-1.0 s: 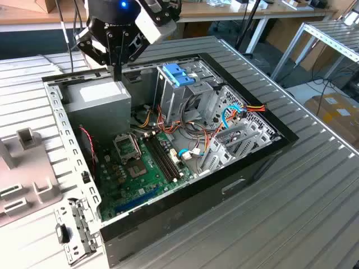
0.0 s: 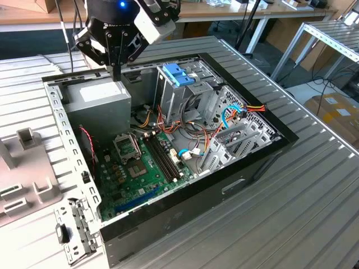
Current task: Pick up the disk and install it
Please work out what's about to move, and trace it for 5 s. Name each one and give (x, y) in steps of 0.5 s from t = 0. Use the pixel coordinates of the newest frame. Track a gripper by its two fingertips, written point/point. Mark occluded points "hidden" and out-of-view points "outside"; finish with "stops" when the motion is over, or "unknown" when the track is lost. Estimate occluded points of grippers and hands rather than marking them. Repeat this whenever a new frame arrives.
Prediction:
gripper: (119, 82)/(119, 82) (118, 82)/(118, 83) (118, 83)/(118, 83) (117, 83)/(117, 83) (116, 83)/(116, 83) (116, 83)/(116, 83) (115, 83)/(115, 83) (114, 83)/(114, 83) (113, 84)/(112, 84) (111, 84)/(111, 84) (109, 85)/(109, 85)

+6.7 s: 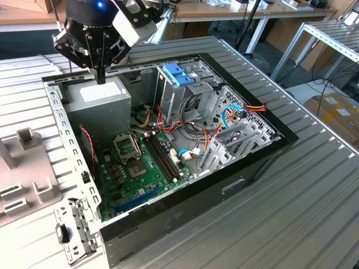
gripper: (104, 86)/(104, 86) (103, 86)/(103, 86) (101, 86)/(101, 86) (99, 87)/(99, 87) (97, 87)/(97, 87) (95, 88)/(94, 88) (92, 89)/(91, 89) (89, 89)/(89, 89) (87, 90)/(86, 90) (85, 90)/(85, 90) (83, 91)/(83, 91)

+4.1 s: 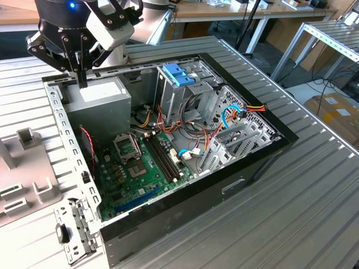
gripper: (86, 90)/(86, 90) (85, 90)/(84, 90) (82, 91)/(82, 91) (80, 91)/(80, 91) (78, 92)/(78, 92) (76, 92)/(75, 92) (73, 93)/(73, 93) (71, 93)/(71, 94) (69, 94)/(68, 94) (66, 95)/(65, 95) (63, 95)/(63, 95)

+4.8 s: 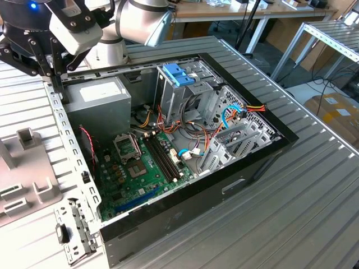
gripper: (64, 95)/(64, 95) (62, 96)/(61, 96) (59, 96)/(59, 96) (57, 97)/(56, 97) (53, 98)/(53, 98) (50, 98)/(49, 99) (47, 99)/(47, 99) (44, 100)/(44, 100) (41, 100)/(41, 101) (37, 101)/(37, 101) (35, 102)/(34, 102)

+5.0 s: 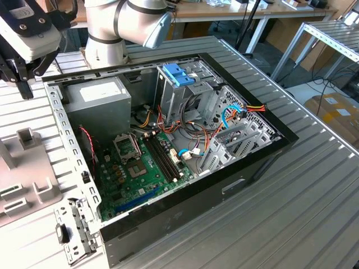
gripper: (35, 102)/(34, 102) (30, 103)/(30, 103) (26, 104)/(26, 104) (23, 105)/(22, 105) (19, 106)/(19, 106) (15, 107)/(15, 107) (12, 107)/(11, 108) (7, 109)/(7, 109) (3, 109)/(3, 110) outside outside

